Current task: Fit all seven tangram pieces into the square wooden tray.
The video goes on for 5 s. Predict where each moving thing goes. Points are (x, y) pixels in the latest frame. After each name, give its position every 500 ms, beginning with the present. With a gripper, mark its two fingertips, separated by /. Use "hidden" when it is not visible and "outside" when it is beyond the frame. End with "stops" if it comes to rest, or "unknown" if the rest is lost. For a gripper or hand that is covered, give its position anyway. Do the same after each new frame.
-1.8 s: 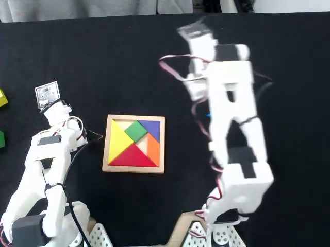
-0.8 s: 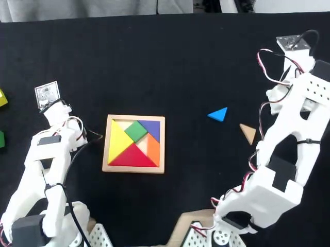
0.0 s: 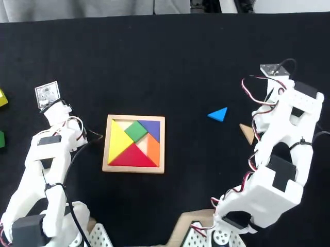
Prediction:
right gripper: (258, 131)/(271, 130) (249, 133)/(262, 132) (246, 133)/(260, 131) (246, 135)/(258, 132) (246, 135)/(256, 132) (246, 135)/(256, 132) (246, 135)/(256, 132) (250, 132)/(260, 129) (247, 132)/(257, 128) (245, 132)/(255, 128) (243, 132)/(253, 128)

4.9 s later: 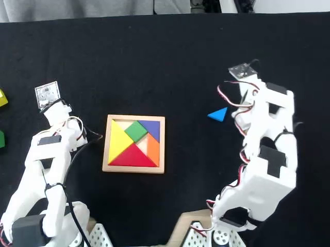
tan triangle piece: hidden hidden hidden hidden hidden hidden hidden (150, 145) (152, 152) (154, 157) (154, 157)
left gripper: (71, 145)/(75, 143) (71, 145)/(75, 143) (71, 145)/(75, 143) (71, 145)/(75, 143) (71, 145)/(75, 143) (68, 147)/(73, 145) (64, 150)/(69, 148) stops
right gripper: (243, 132)/(253, 128) (244, 133)/(254, 129) (244, 133)/(254, 129) (245, 134)/(255, 130) (219, 126)/(227, 120) (190, 129)/(195, 120) (159, 137)/(161, 127) (151, 144)/(150, 134) (154, 147)/(147, 137) (154, 146)/(145, 136) (152, 138)/(146, 128)

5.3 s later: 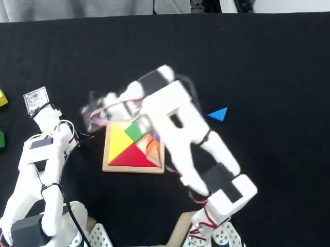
tan triangle piece: (154, 157) (154, 157) (154, 157) (150, 158) hidden hidden (145, 156) hidden (144, 155) stops
right gripper: (154, 126)/(150, 116) (172, 156)/(173, 149) (166, 159)/(169, 154) (158, 161)/(162, 157) (153, 163)/(156, 159) (149, 161)/(151, 156) (147, 157)/(150, 153) (145, 156)/(147, 152) (145, 151)/(148, 147) (143, 150)/(146, 146) (140, 149)/(143, 145)

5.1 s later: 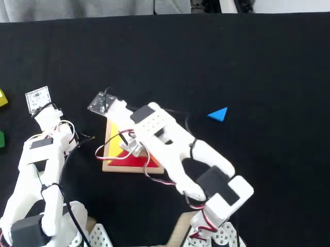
tan triangle piece: (144, 153) (144, 151) hidden hidden hidden hidden hidden (142, 143) stops
right gripper: (140, 149)/(143, 145) (147, 143)/(151, 139) (144, 157)/(146, 152) (141, 154)/(144, 149) (141, 147)/(144, 143) (174, 139)/(179, 135) (208, 131)/(213, 127) (233, 123)/(240, 120) (229, 117)/(237, 113) (224, 111)/(234, 106) (221, 119)/(232, 114)

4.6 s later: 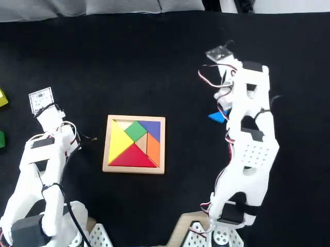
blue triangle piece: (219, 116) hidden hidden hidden (223, 132) (221, 132) (219, 131) (217, 130) (217, 129) hidden hidden
right gripper: (223, 110)/(233, 105) (221, 122)/(232, 116) (219, 133)/(230, 127) (218, 135)/(229, 129) (217, 134)/(228, 129) (216, 133)/(227, 129) (213, 131)/(225, 129) (212, 130)/(223, 128) (205, 125)/(215, 120) (175, 122)/(180, 113) (140, 127)/(142, 117)

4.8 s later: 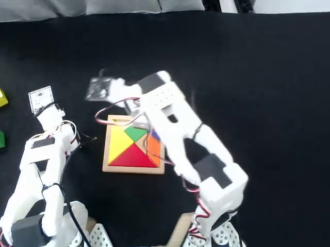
right gripper: (143, 127)/(144, 117) (137, 128)/(138, 117) (130, 129)/(131, 118) (124, 130)/(124, 119) (141, 122)/(142, 114) (133, 127)/(134, 120) (130, 127)/(131, 122) (125, 130)/(126, 125) (129, 127)/(129, 121) (127, 116)/(128, 111) (131, 108)/(133, 103)

